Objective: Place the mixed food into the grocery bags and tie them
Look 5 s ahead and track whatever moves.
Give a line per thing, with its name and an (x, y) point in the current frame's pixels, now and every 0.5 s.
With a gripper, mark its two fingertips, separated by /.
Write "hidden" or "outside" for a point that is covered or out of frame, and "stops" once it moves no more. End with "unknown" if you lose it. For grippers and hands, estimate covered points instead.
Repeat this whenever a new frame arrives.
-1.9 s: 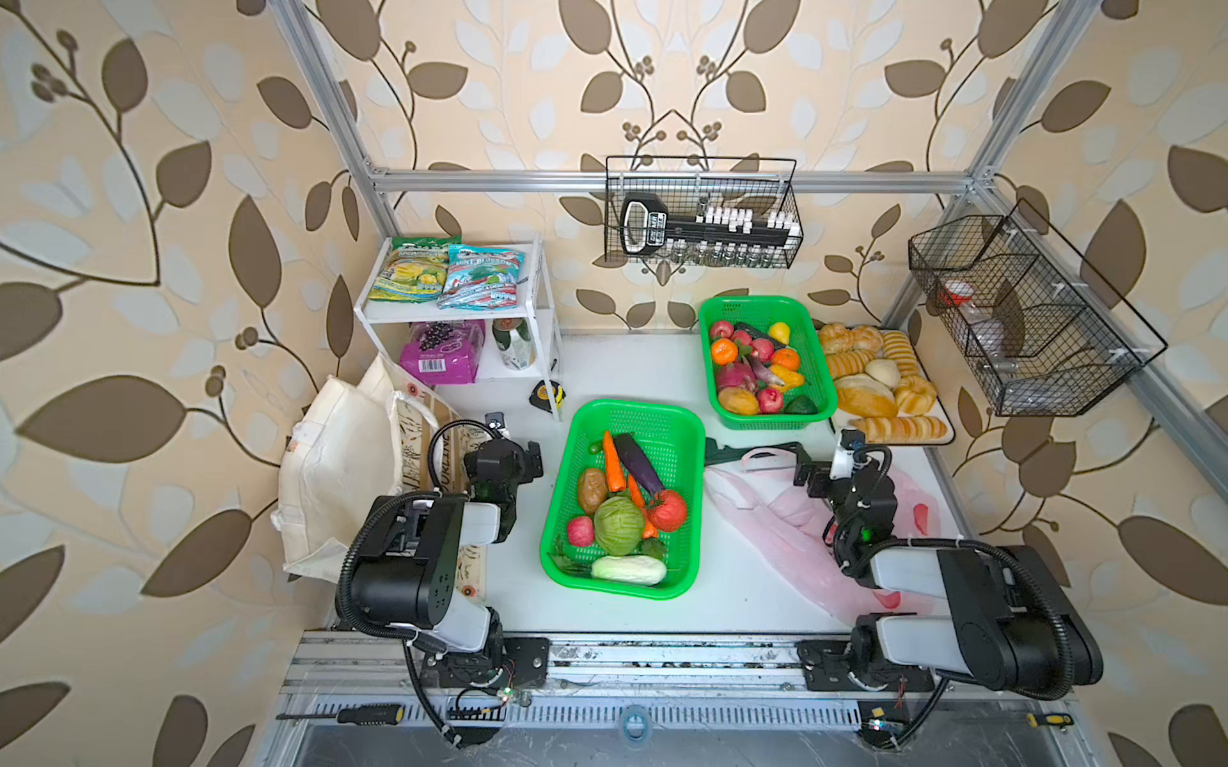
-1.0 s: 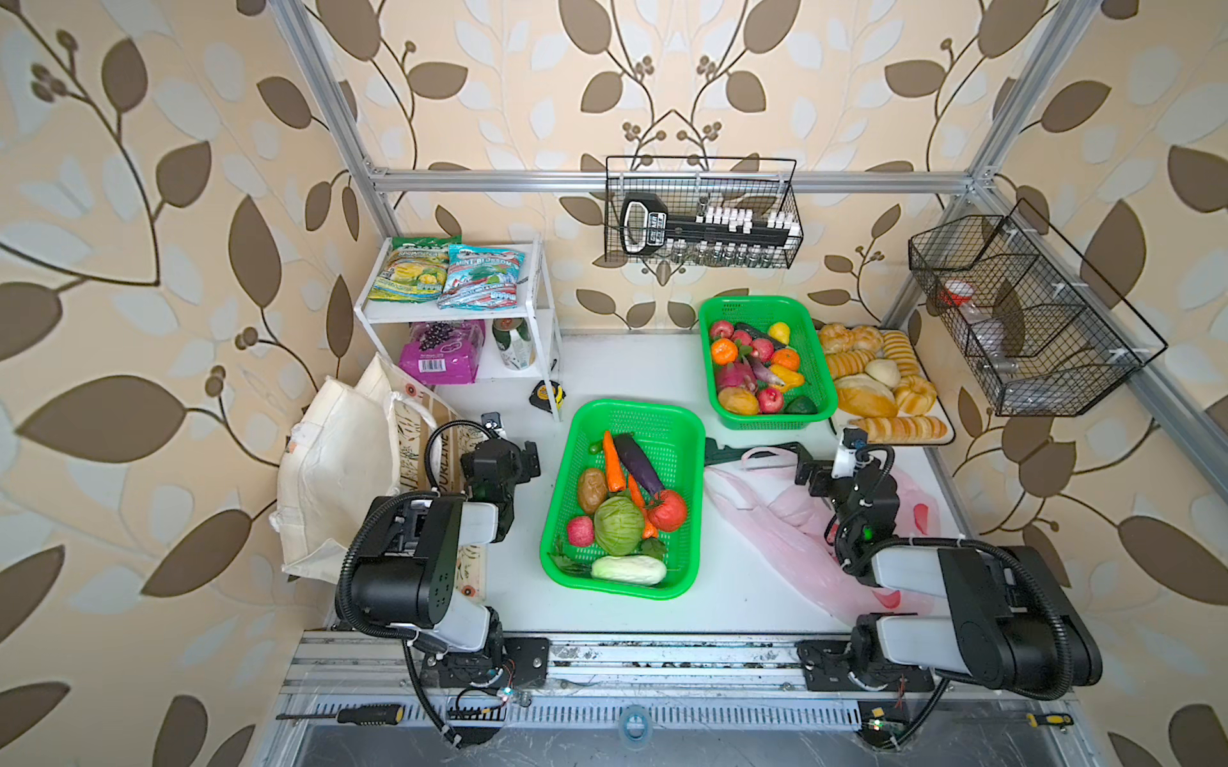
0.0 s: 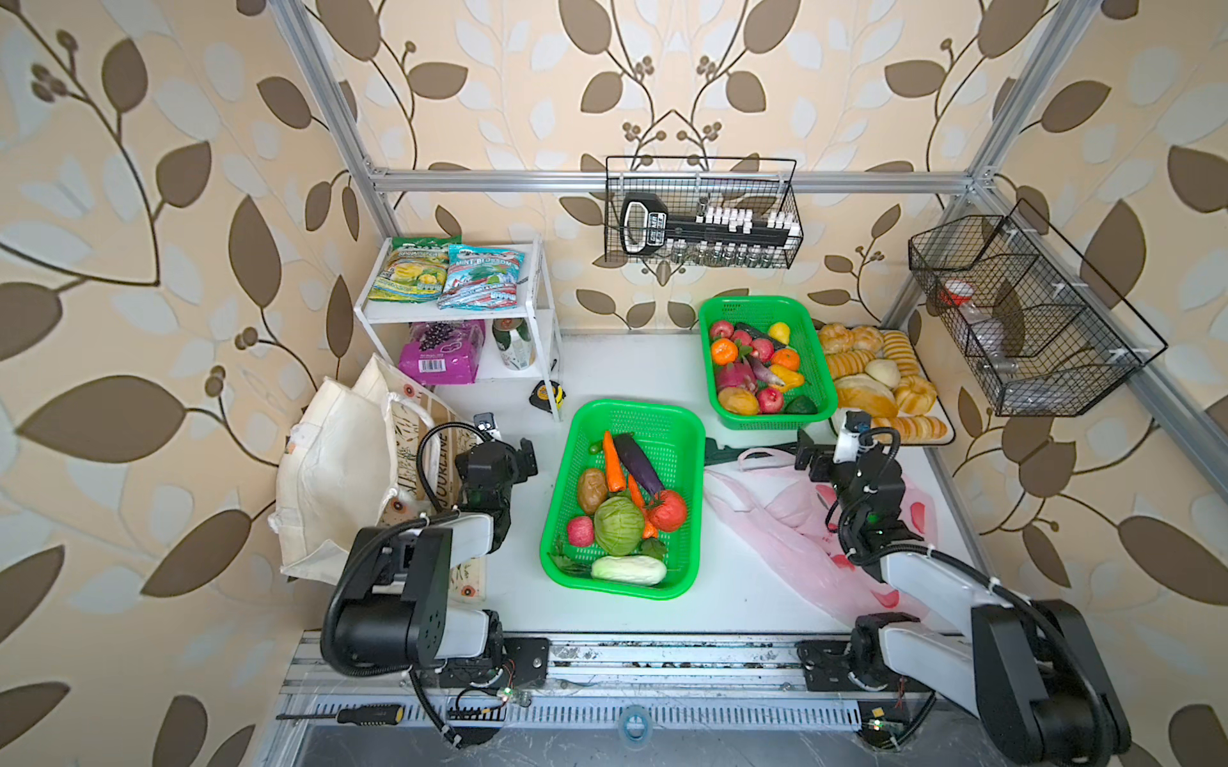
green basket of vegetables: (624, 499) (624, 499) (624, 499) (626, 489) (633, 466) (625, 399) (636, 375) (650, 362) stops
robot's left gripper: (476, 451)/(522, 443) (465, 423)/(512, 404) (498, 432)/(540, 413) (457, 428)/(511, 412) (475, 423)/(527, 411) (493, 412)/(547, 408) (447, 385)/(509, 383) (400, 403)/(466, 398) (369, 444)/(433, 428) (397, 449)/(453, 433) (388, 441)/(450, 421)
robot's right gripper: (800, 432)/(850, 432) (802, 419)/(837, 424) (702, 526)/(724, 527) (689, 523)/(701, 525) (701, 482)/(705, 483) (683, 400)/(687, 401) (703, 363)/(715, 366) (691, 359)/(714, 361) (703, 362)/(724, 366) (689, 369)/(706, 372) (688, 379)/(707, 381)

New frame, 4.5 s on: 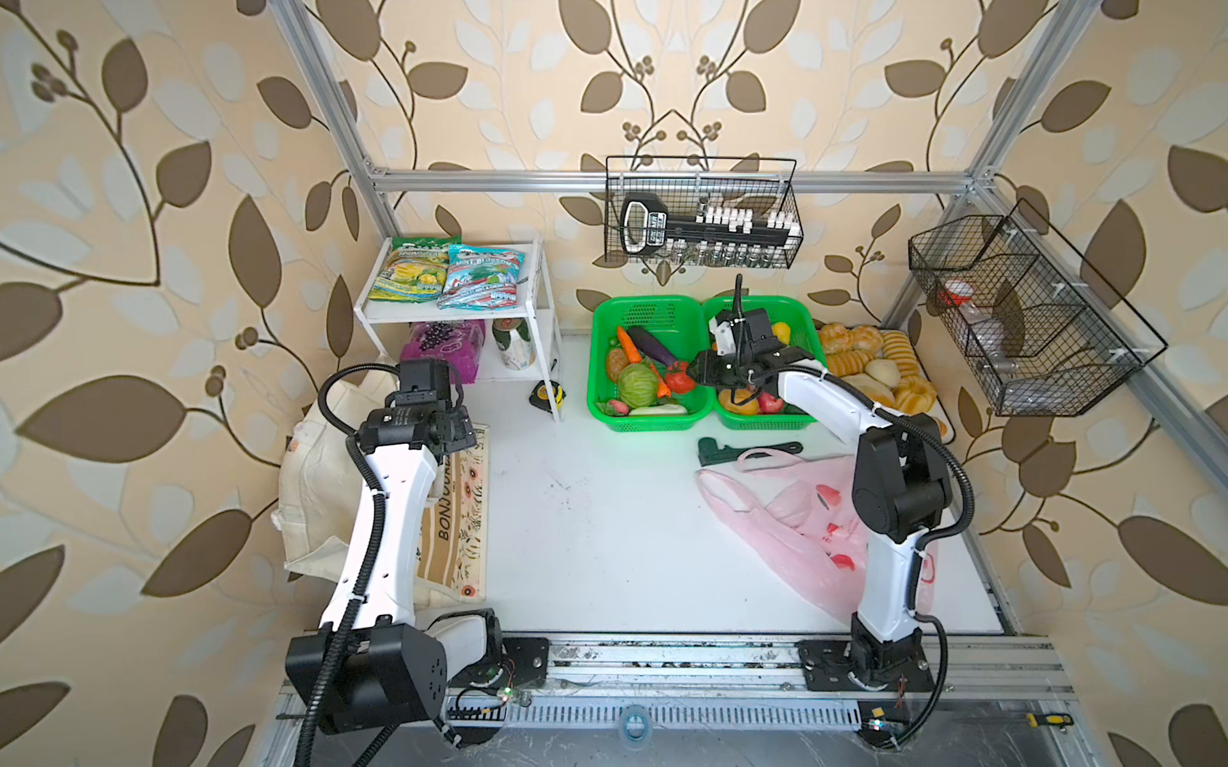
cream canvas tote bag: (376, 481) (384, 484) (391, 486) (428, 490) (511, 496) (593, 502) (593, 502) (607, 498) (644, 493) (665, 493) (662, 493)
robot's left gripper: (397, 449)/(453, 433) (388, 441)/(449, 421) (390, 450)/(431, 438) (458, 451)/(459, 450) (567, 461)/(567, 461) (653, 445)/(670, 445) (552, 410)/(600, 406) (453, 460)/(514, 438) (542, 441)/(576, 428) (533, 408)/(574, 396) (452, 378)/(499, 364)
robot's right gripper: (689, 369)/(706, 372) (688, 379)/(707, 381) (699, 435)/(719, 434) (715, 435)/(735, 437) (723, 440)/(742, 444) (719, 443)/(736, 451) (674, 433)/(695, 436) (638, 430)/(654, 428) (722, 434)/(723, 434) (717, 426)/(730, 429) (723, 420)/(745, 424)

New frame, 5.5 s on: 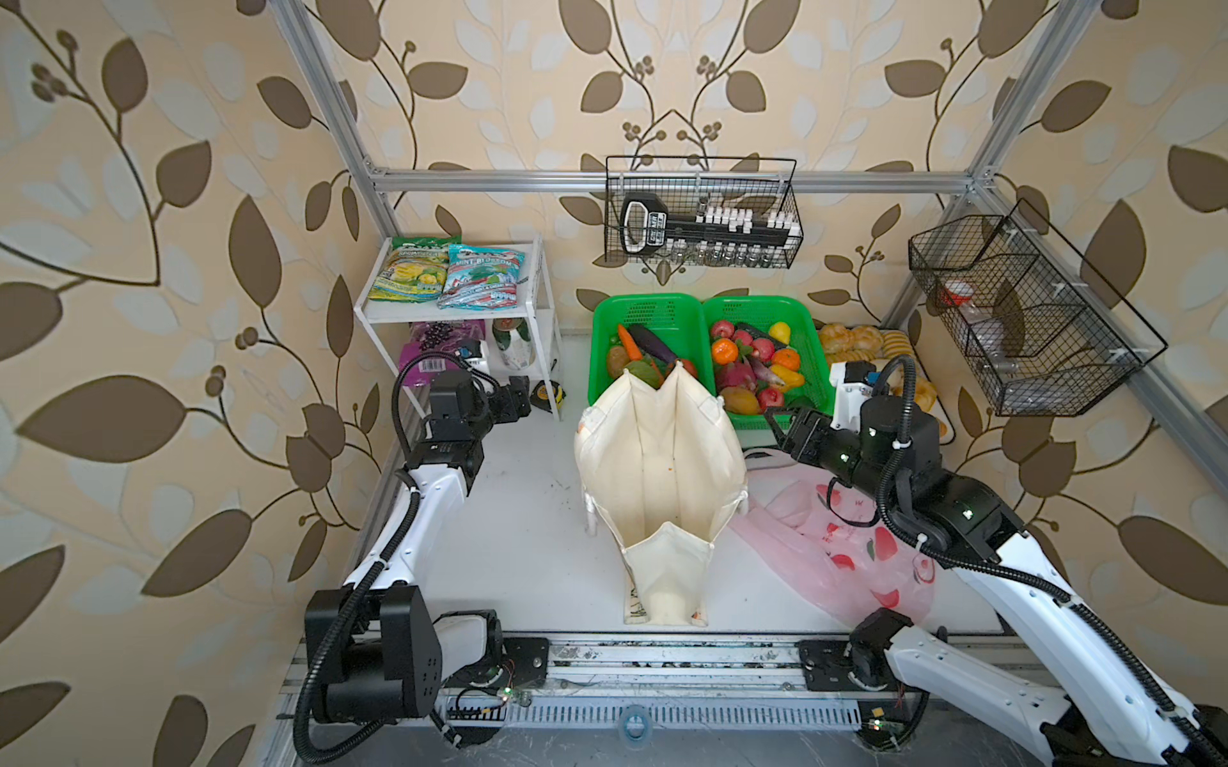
green and white drink can: (512, 341) (512, 341) (512, 341) (512, 341) (512, 341) (509, 347) (504, 360) (536, 376) (610, 414) (670, 460) (668, 466)
robot's left gripper: (487, 384)/(526, 380) (488, 354)/(530, 355) (492, 356)/(532, 357) (493, 349)/(533, 349) (497, 340)/(534, 341) (501, 348)/(531, 350) (496, 368)/(528, 371) (524, 382)/(555, 398) (613, 412)/(630, 450) (666, 454)/(677, 496) (664, 456)/(674, 499)
robot's right gripper: (767, 411)/(791, 419) (782, 406)/(806, 416) (793, 406)/(818, 416) (793, 405)/(819, 416) (789, 410)/(814, 421) (787, 413)/(812, 423) (785, 416)/(809, 426) (765, 415)/(783, 417) (714, 438)/(733, 405) (691, 463)/(714, 414) (669, 471)/(693, 424)

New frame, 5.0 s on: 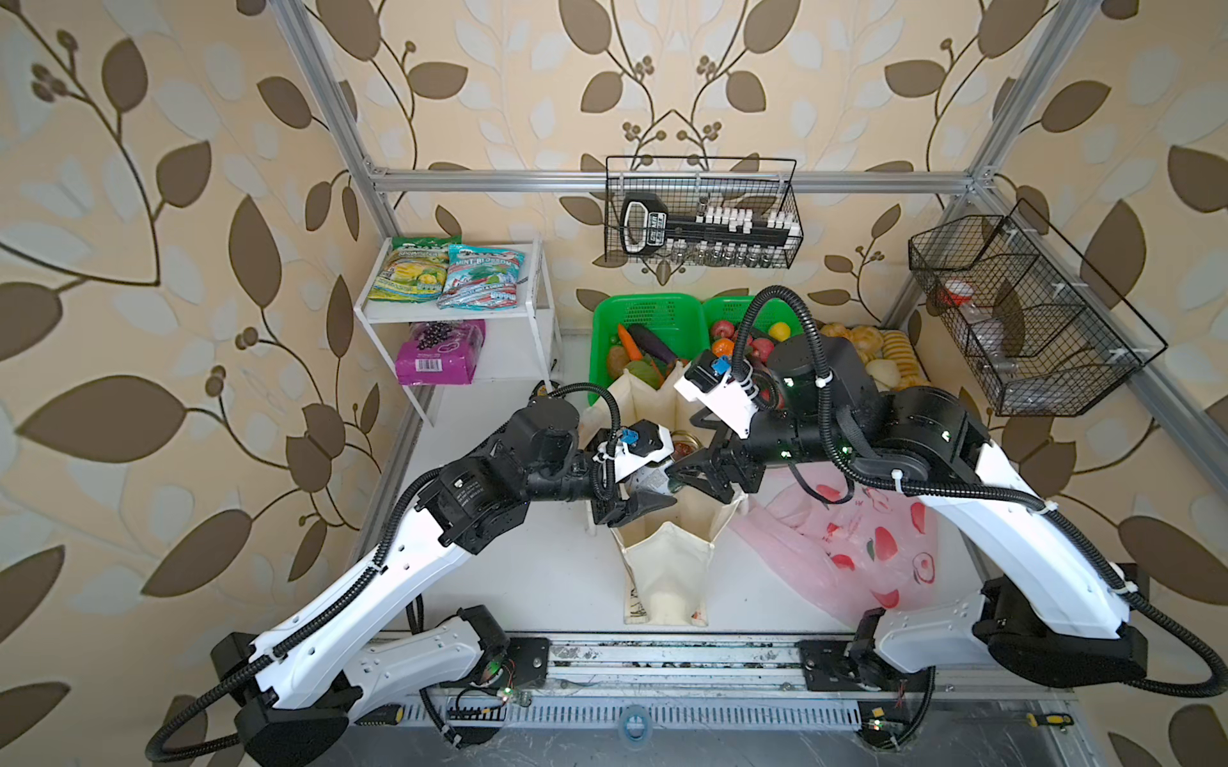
robot's left gripper: (664, 456)/(674, 499) (661, 457)/(671, 501) (659, 455)/(670, 499) (657, 459)/(669, 502) (658, 458)/(669, 502) (657, 458)/(669, 501) (605, 408)/(648, 458) (542, 441)/(592, 438) (588, 458)/(599, 456) (600, 458)/(601, 457) (601, 457)/(602, 457)
robot's right gripper: (669, 471)/(693, 424) (655, 478)/(673, 438) (653, 478)/(670, 439) (653, 476)/(668, 439) (652, 476)/(667, 441) (652, 476)/(665, 443) (662, 451)/(685, 425) (641, 447)/(668, 427) (633, 457)/(662, 441) (639, 461)/(669, 450) (640, 462)/(669, 454)

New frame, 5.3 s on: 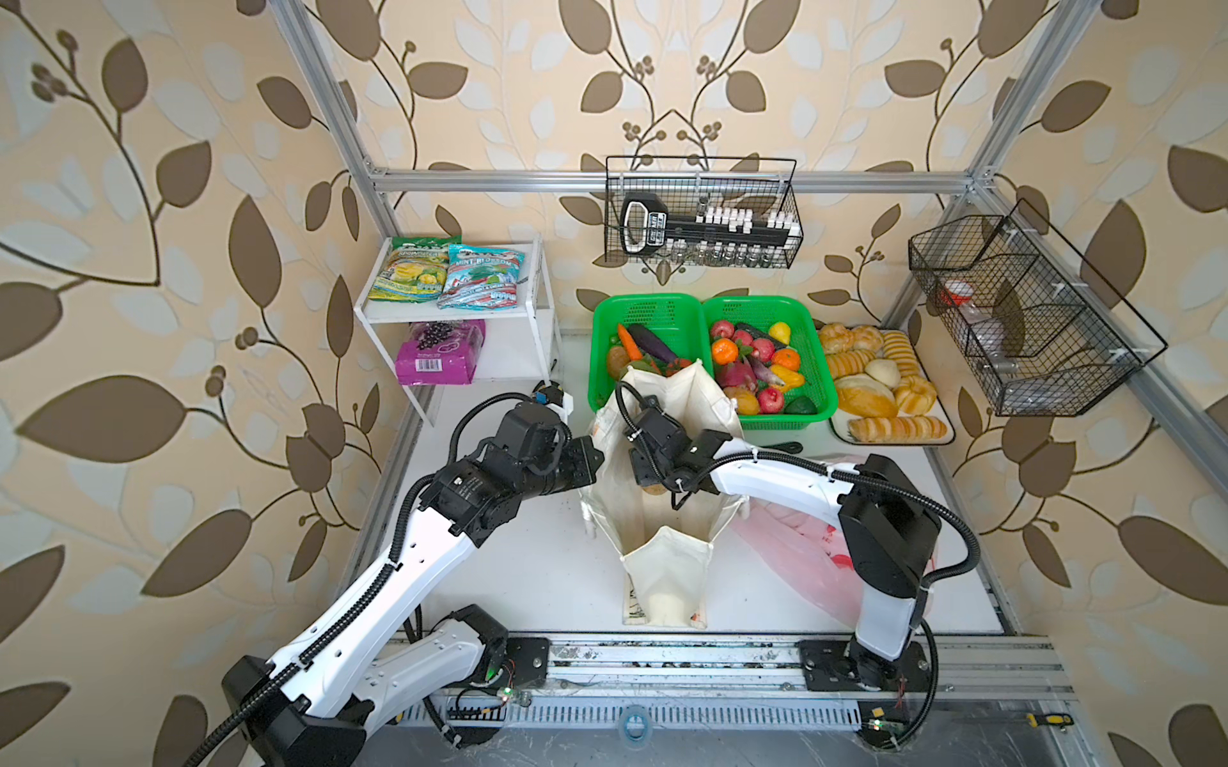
green and white drink can: (652, 472) (652, 472) (654, 474) (676, 469) (676, 515) (664, 533) stops
robot's left gripper: (601, 457)/(602, 457) (598, 457)/(605, 455) (598, 457)/(606, 455) (604, 451)/(610, 450) (610, 449)/(612, 448) (610, 451)/(610, 450) (605, 455)/(606, 455) (608, 456)/(608, 456) (613, 452)/(614, 452) (610, 447)/(613, 447) (592, 442)/(627, 445)
robot's right gripper: (639, 460)/(668, 453) (638, 459)/(667, 452) (631, 456)/(666, 445) (638, 452)/(677, 440) (637, 455)/(672, 442) (625, 468)/(661, 449) (624, 489)/(657, 463) (634, 460)/(668, 430) (652, 460)/(683, 441) (637, 475)/(666, 449) (634, 476)/(660, 446)

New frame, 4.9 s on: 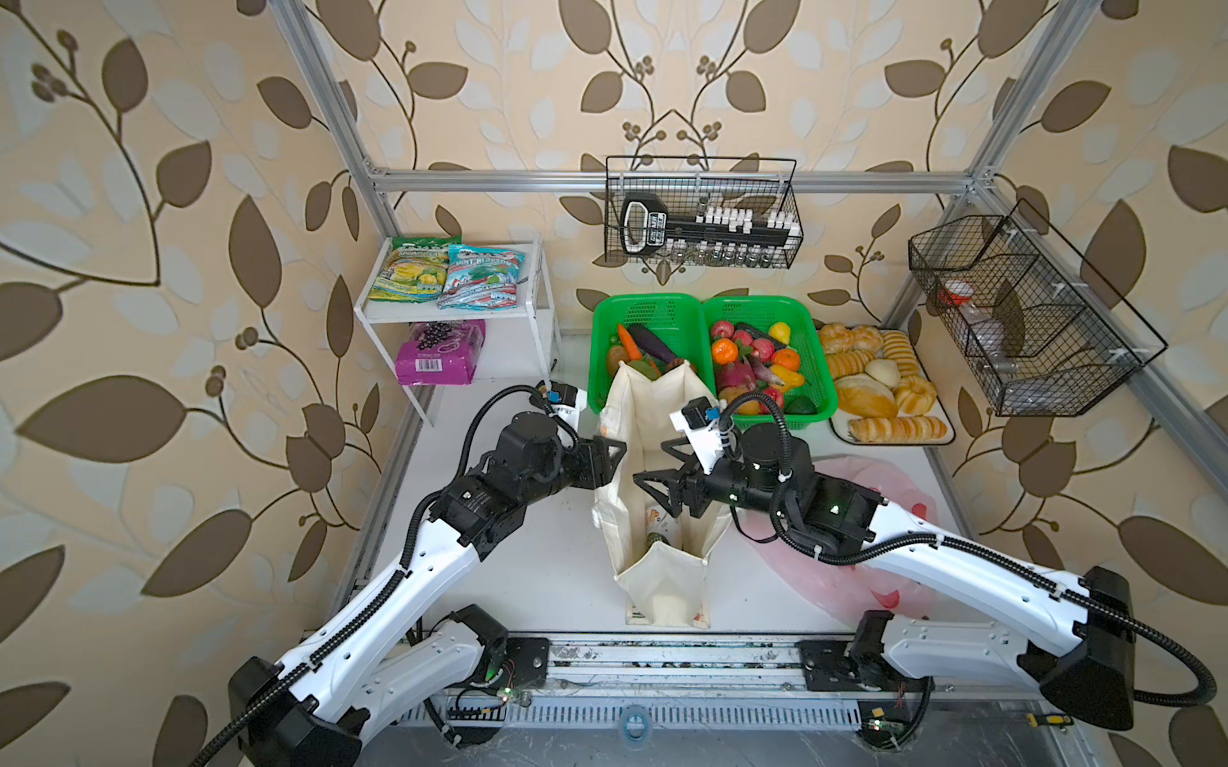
robot's left gripper: (598, 445)/(624, 447) (573, 420)/(617, 426) (535, 426)/(580, 422) (458, 411)/(523, 402) (427, 427)/(455, 387) (436, 394)/(434, 352) (445, 381)/(436, 340) (447, 380)/(440, 348) (442, 361)/(439, 350) (443, 371)/(442, 361) (449, 386)/(451, 376)
robot's right gripper: (636, 476)/(663, 447) (625, 447)/(651, 418) (637, 440)/(662, 428) (728, 388)/(758, 384) (761, 414)/(791, 415) (766, 429)/(796, 432) (765, 441)/(797, 443) stops

